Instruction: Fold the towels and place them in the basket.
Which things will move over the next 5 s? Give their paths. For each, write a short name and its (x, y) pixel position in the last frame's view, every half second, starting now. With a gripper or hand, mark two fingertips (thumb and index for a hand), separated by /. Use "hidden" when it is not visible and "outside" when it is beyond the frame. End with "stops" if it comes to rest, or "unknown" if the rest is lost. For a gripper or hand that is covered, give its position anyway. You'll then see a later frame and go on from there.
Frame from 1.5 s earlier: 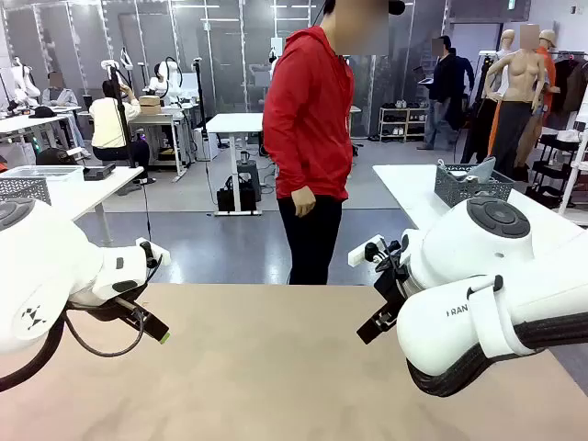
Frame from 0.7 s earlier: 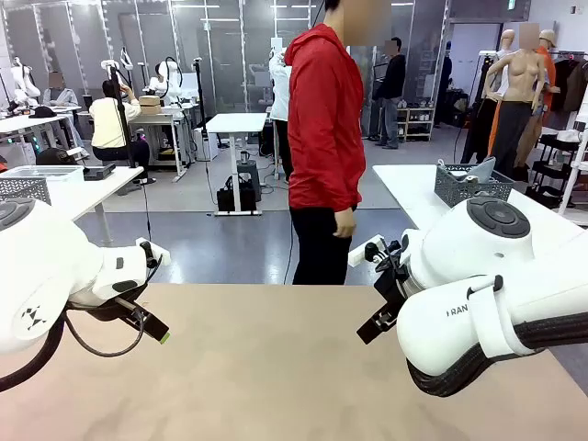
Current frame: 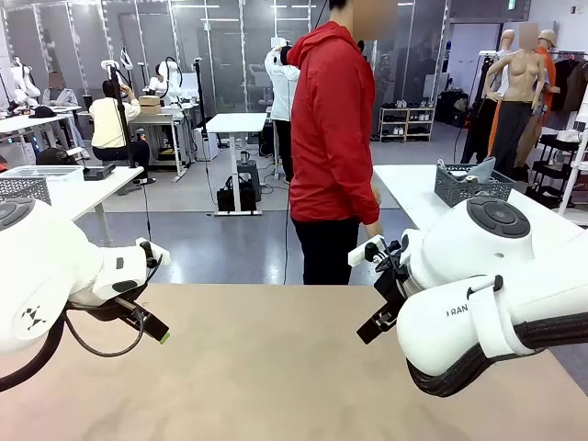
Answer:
hand on the left: (382, 242)/(377, 250) (381, 237)/(375, 245) (381, 232)/(373, 241) (380, 231)/(372, 239) (380, 231)/(371, 239) (379, 232)/(371, 239) (379, 232)/(371, 239) outside (379, 232)/(369, 239) (379, 230)/(370, 238) (379, 225)/(369, 233)
robot's left gripper: (163, 339)/(133, 320) (181, 335)/(153, 311) (222, 346)/(208, 309) (214, 348)/(215, 308) (204, 351)/(210, 311) (204, 351)/(210, 311) (208, 339)/(215, 300) (208, 320)/(219, 287) (170, 252)/(185, 224) (118, 231)/(138, 206) (119, 229)/(140, 204)
robot's right gripper: (396, 315)/(365, 338) (388, 310)/(359, 336) (356, 310)/(339, 347) (350, 318)/(347, 359) (346, 314)/(346, 355) (346, 314)/(346, 355) (351, 304)/(351, 343) (352, 293)/(355, 328) (407, 249)/(418, 279) (465, 211)/(483, 236) (467, 210)/(484, 235)

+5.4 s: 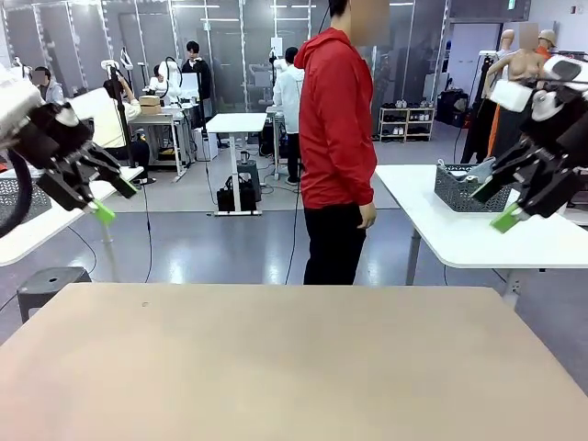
dark gray plastic basket: (473, 188) (473, 188) (473, 188) (473, 188) (473, 188) (472, 187) (437, 180) (450, 146) (460, 121) (463, 117) (472, 128)
green towel with white tag: hidden hidden hidden hidden hidden hidden hidden (445, 121) (438, 130) (425, 159) (413, 173)
light gray towel: hidden hidden hidden hidden hidden hidden hidden (449, 124) (443, 132) (435, 160) (430, 173)
blue-gray towel: (473, 176) (473, 176) (473, 176) (473, 176) (473, 176) (472, 175) (439, 168) (433, 154) (437, 160) (434, 174) (435, 176)
hand on the left: (375, 220)/(366, 228) (378, 218)/(369, 225) (389, 223)/(379, 232) (419, 211)/(411, 220) (483, 186)/(485, 196) (481, 181)/(486, 191) (452, 170)/(455, 180) (460, 138)/(462, 148) (467, 121)/(470, 130) (468, 117)/(473, 124) (475, 121)/(481, 126)
hand on the right: outside outside outside outside outside (439, 152)/(447, 161) outside (425, 118)/(432, 120) (424, 116)/(432, 119) (429, 113)/(439, 116) (439, 118)/(449, 121)
robot's left gripper: (115, 222)/(136, 198) (62, 161)/(84, 140) (46, 148)/(68, 129) (35, 145)/(62, 129) (35, 146)/(62, 129) (36, 141)/(64, 127) (31, 135)/(61, 123) stops
robot's right gripper: (473, 205)/(490, 230) (543, 148)/(564, 171) (586, 131)/outside outside outside outside outside stops

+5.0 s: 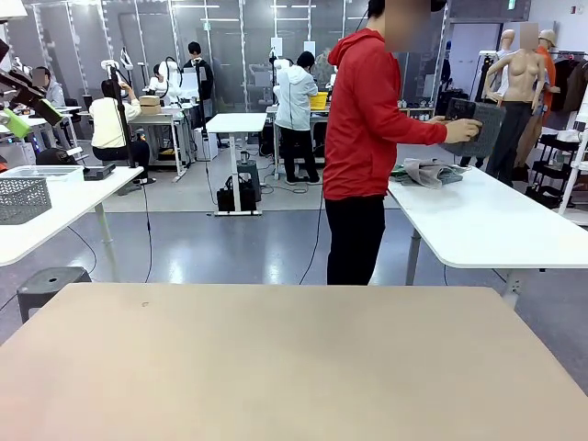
dark gray plastic basket: (472, 128) (464, 183) (507, 210) (531, 216) (546, 220) stops
green towel with white tag: (413, 173) hidden hidden hidden hidden (413, 173) (413, 173) (413, 173) (411, 149) (408, 126) (382, 173)
light gray towel: (430, 173) (430, 173) hidden hidden (430, 173) (430, 173) (430, 173) (430, 173) (433, 161) (431, 172) (431, 172)
hand on the left: (475, 121)/(481, 126) (478, 170)/(487, 182) (513, 190)/(525, 201) (410, 222)/(410, 232) (368, 241)/(359, 250) (398, 243)/(388, 252) (405, 248)/(392, 258) (402, 240)/(391, 249) (413, 176)/(405, 186) (423, 137)/(422, 147) (381, 157)/(380, 168)
hand on the right: (439, 118)/(449, 121) outside (470, 172)/(483, 179) (472, 175)/(481, 186) (456, 176)/(463, 183) (426, 166)/(433, 163) (419, 153)/(424, 149) outside (411, 124)/(418, 120) (413, 92)/(423, 87) (387, 119)/(392, 123)

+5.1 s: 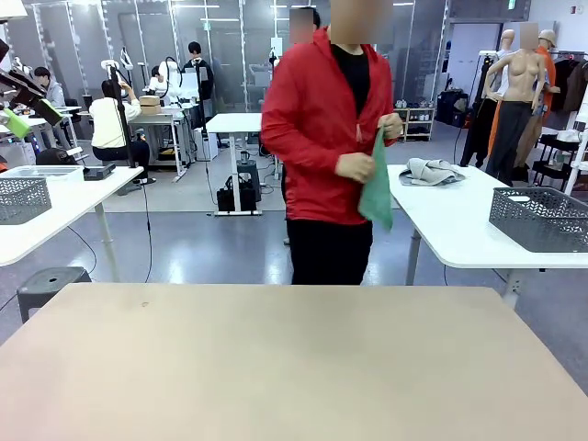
green towel with white tag: (377, 182) (335, 211) (293, 241) (252, 270) (263, 367) (265, 362) stops
hand on the left: (373, 161)/(372, 172) (309, 164)/(305, 177) (246, 168)/(238, 182) (182, 172)/(171, 186) (220, 300)/(220, 323) (219, 295)/(215, 322) (244, 286)/(241, 306) (270, 277)/(267, 291) (300, 268)/(298, 277) (349, 256)/(343, 266) (397, 245)/(389, 255)
hand on the right: (381, 125)/(386, 130) (368, 138)/(374, 144) (356, 152)/(362, 158) (343, 165)/(350, 173) (334, 308)/(334, 326) (331, 302)/(336, 318) (344, 278)/(350, 292) (357, 254)/(364, 267) (367, 234)/(375, 246) outside outside
robot's left gripper: (31, 136)/(62, 124) (31, 136)/(62, 124) (31, 136)/(62, 124) (31, 136)/(62, 124) (31, 136)/(62, 124) (31, 136)/(62, 124) (31, 136)/(62, 124) (38, 134)/(69, 121) (90, 145)/(116, 124) (119, 212)/(144, 184) (117, 223)/(141, 194)
robot's right gripper: outside outside outside outside outside outside outside (575, 117)/outside (504, 132)/(530, 156) (446, 198)/(460, 230) (440, 204)/(454, 236)

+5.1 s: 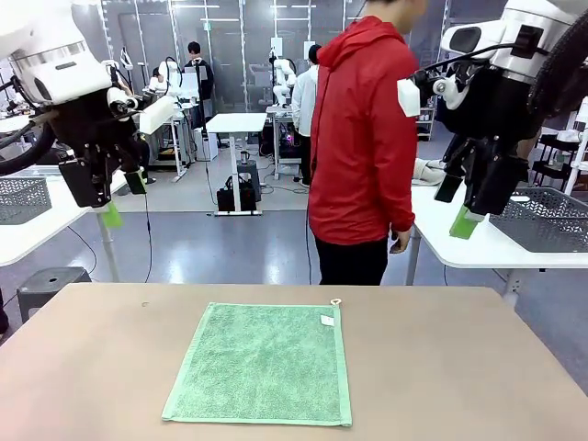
green towel: hidden hidden hidden hidden (429, 138) (437, 142) (434, 151) (433, 156) (435, 152) (430, 162) (443, 159)
hand on the left: (407, 243)/(398, 253) (413, 255)/(401, 266) outside outside outside (447, 146)/(444, 158) (447, 132)/(448, 141) (448, 123)/(453, 131) (452, 123)/(458, 131) (453, 124)/(459, 131) (467, 120)/(472, 129)
hand on the right: outside outside (402, 153)/(408, 151) outside (429, 117)/(438, 114) (438, 112)/(447, 110) (429, 117)/(439, 115) (425, 119)/(435, 117) (426, 118)/(436, 116) outside outside
robot's left gripper: (117, 222)/(142, 193) (139, 246)/(160, 213) (148, 344)/(163, 302) (149, 408)/(167, 360) (156, 420)/(175, 374) (155, 419)/(175, 374) (155, 419)/(176, 374) (164, 427)/(184, 380) outside/(189, 398) outside/(186, 397) (169, 438)/(185, 397)
robot's right gripper: (441, 203)/(455, 235) (428, 215)/(439, 249) (386, 302)/(386, 348) (358, 367)/(357, 422) (342, 381)/(344, 434) (340, 389)/outside (340, 389)/outside (337, 398)/outside (336, 397)/outside (337, 400)/outside (337, 407)/outside

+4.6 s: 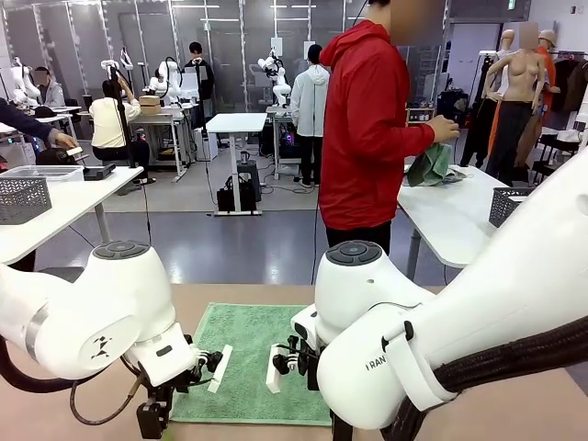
green towel with white tag: (265, 362) (265, 362) (265, 362) (265, 362) (265, 362) (266, 361) (265, 355) (265, 350) (265, 345) stops
green towel: (429, 164) (446, 158) (463, 152) (480, 147) (461, 175) (443, 202) (443, 201) (443, 201) (443, 200) (440, 201) (429, 201)
hand on the left: (453, 124)/(459, 131) (471, 119)/(475, 128) (488, 115)/(491, 125) (506, 110)/(507, 121) (471, 149)/(466, 162) (436, 187)/(425, 203) (447, 191)/(444, 204) (458, 195)/(463, 206) (463, 198)/(471, 208) (451, 201)/(459, 210) (448, 200)/(447, 211)
hand on the right: outside outside outside (459, 107)/(468, 104) (440, 137)/(447, 136) (420, 168)/(427, 169) outside outside outside outside outside
robot's left gripper: outside/(185, 397) (169, 438)/(185, 397) (172, 432)/(185, 398) (175, 422)/(184, 398) (180, 412)/(181, 408) (180, 412)/(181, 410) (180, 412)/(181, 410) (178, 396)/(179, 394) (177, 374)/(178, 371) (177, 377)/(178, 374) (194, 343)/(195, 341)
robot's right gripper: (337, 402)/outside (338, 408)/outside (339, 413)/outside (338, 413)/(338, 436) (338, 422)/(338, 426) (338, 423)/(338, 425) (338, 423)/(338, 425) (338, 409)/(338, 410) (342, 385)/(342, 386) (342, 389)/(343, 390) (334, 351)/(334, 352)

